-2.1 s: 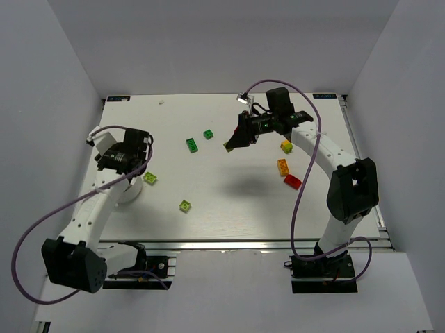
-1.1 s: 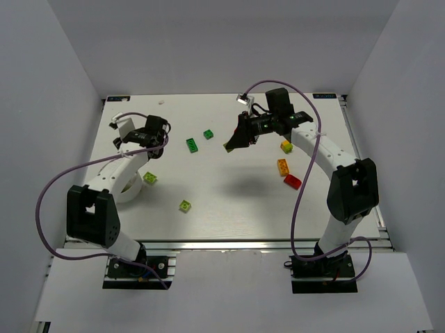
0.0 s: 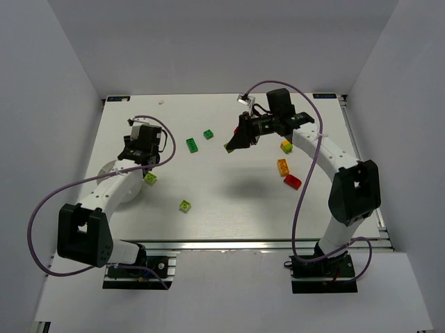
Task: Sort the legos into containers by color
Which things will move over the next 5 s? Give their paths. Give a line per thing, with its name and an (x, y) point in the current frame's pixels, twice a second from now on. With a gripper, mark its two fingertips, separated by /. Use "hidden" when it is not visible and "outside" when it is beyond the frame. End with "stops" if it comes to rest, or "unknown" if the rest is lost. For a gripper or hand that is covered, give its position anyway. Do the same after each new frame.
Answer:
lime green lego brick: (229, 147) (229, 148) (229, 148) (229, 150) (223, 155) (217, 157) (216, 154) (214, 154) (210, 160) (181, 165) hidden
robot's left gripper: (129, 157)/(137, 156) (125, 160)/(133, 159) (123, 163)/(132, 162) (126, 155)/(138, 152) (178, 145)/(192, 138) (200, 153)/(208, 148) (204, 155)/(211, 151) (210, 157)/(216, 153) (214, 158)/(216, 156) (191, 163)/(195, 160) (129, 177)/(133, 171)
robot's right gripper: (226, 147)/(229, 145) (227, 148)/(229, 146) (227, 148)/(229, 146) (227, 149)/(229, 146) (222, 161)/(221, 153) (217, 162)/(216, 153) (214, 159)/(213, 150) (210, 161)/(209, 152) (209, 165)/(208, 153) (214, 170)/(216, 148) (218, 163)/(218, 163)

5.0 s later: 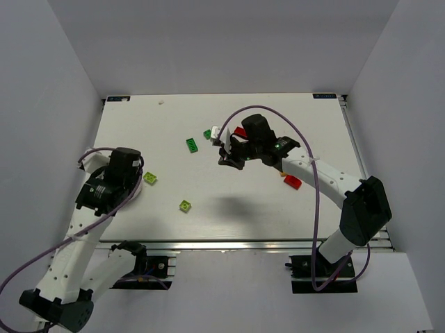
robot's left gripper: (131, 176)/(135, 169) (105, 183)/(108, 177) (111, 185)/(113, 179) (112, 184)/(113, 178) (110, 184)/(111, 177) (113, 188)/(115, 179) (113, 188)/(115, 178) (117, 174)/(125, 156) (154, 177)/(164, 167) (162, 177)/(177, 168) (158, 174)/(172, 164)
robot's right gripper: (218, 163)/(218, 163) (218, 163)/(218, 163) (220, 164)/(220, 164) (222, 163)/(222, 163) (222, 161)/(222, 161) (222, 161)/(222, 161) (221, 170)/(223, 158) (219, 184)/(219, 164) (216, 177)/(220, 166) (217, 178)/(222, 169) (258, 149)/(267, 144)

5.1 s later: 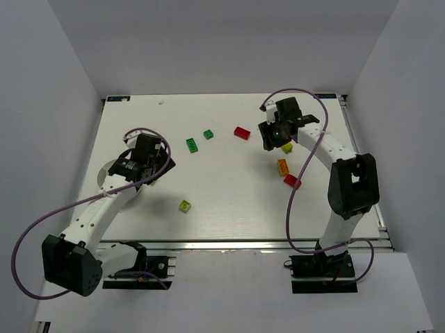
long dark green lego brick: (192, 145) (192, 145) (192, 145) (192, 145) (192, 145) (192, 145) hidden hidden hidden (113, 171) (103, 174)
robot's left gripper: (157, 174)/(171, 164) (157, 172)/(171, 162) (152, 179)/(167, 169) (176, 147)/(192, 141) (183, 143)/(199, 138) (184, 146)/(196, 142) (185, 146)/(192, 145) (170, 130)/(177, 126) (129, 156)/(135, 150) (107, 171)/(112, 163) (99, 175)/(102, 167)
robot's right gripper: (264, 148)/(273, 144) (289, 145)/(298, 143) (267, 141)/(276, 135) (248, 148)/(256, 140) (249, 156)/(257, 149) (248, 155)/(256, 148) (248, 154)/(256, 147) (247, 152)/(249, 150) (233, 157)/(234, 156) (233, 159)/(234, 157) (232, 163)/(233, 161)

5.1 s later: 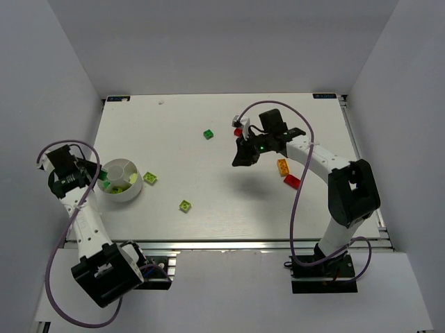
robot's left gripper: (95, 175)/(98, 167) (79, 175)/(82, 167) (82, 176)/(88, 169) (88, 175)/(94, 169) (93, 180)/(99, 174) (92, 178)/(98, 172) (93, 176)/(100, 170) (95, 178)/(101, 172) (94, 180)/(101, 173) (93, 181)/(102, 173) (84, 166)/(84, 166)
robot's right gripper: (232, 164)/(233, 162) (235, 162)/(236, 161) (238, 160)/(239, 159) (239, 161)/(241, 160) (241, 161)/(243, 159) (242, 162)/(243, 160) (242, 162)/(244, 160) (243, 163)/(244, 161) (243, 163)/(244, 161) (243, 163)/(244, 161) (241, 166)/(247, 156)

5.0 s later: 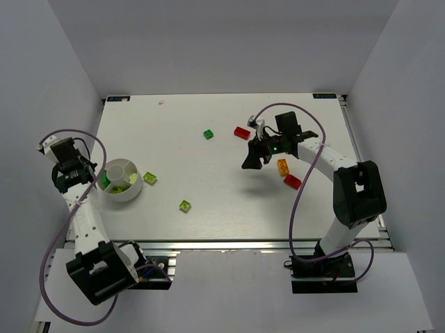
small dark green lego brick: (208, 134) (208, 134) hidden hidden hidden hidden hidden hidden hidden (107, 164) (95, 167)
robot's left gripper: (84, 169)/(84, 169) (138, 137)/(148, 130) (198, 130)/(207, 127) (202, 138)/(216, 135) (203, 138)/(216, 135) (204, 135)/(212, 133) (203, 138)/(211, 137) (162, 136)/(169, 133) (117, 162)/(124, 156) (100, 165)/(104, 157) (92, 169)/(95, 161)
robot's right gripper: (242, 166)/(247, 158) (238, 150)/(247, 140) (249, 142)/(260, 132) (253, 150)/(266, 141) (253, 150)/(266, 142) (255, 152)/(268, 143) (254, 155)/(263, 143) (238, 163)/(238, 160) (234, 164)/(234, 162) (233, 167)/(234, 164) (234, 160)/(235, 157)

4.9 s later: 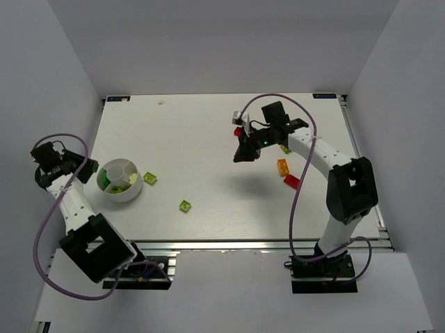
small dark green lego brick: (94, 166) (103, 173) (104, 173) (102, 175) (102, 176) (102, 176) hidden (102, 176) stops
robot's left gripper: (92, 170)/(95, 162) (101, 175)/(105, 167) (102, 177)/(106, 169) (98, 183)/(108, 164) (94, 177)/(104, 158) (76, 158)/(84, 138) (149, 131)/(152, 128) (180, 167)/(194, 161) (173, 171)/(186, 163) stops
robot's right gripper: (233, 160)/(234, 158) (238, 155)/(239, 152) (238, 155)/(239, 152) (238, 155)/(239, 153) (238, 157)/(239, 154) (241, 150)/(250, 136) (257, 133)/(265, 125) (280, 155)/(294, 148) (286, 152)/(299, 146) (283, 152)/(293, 146) (284, 152)/(289, 149)

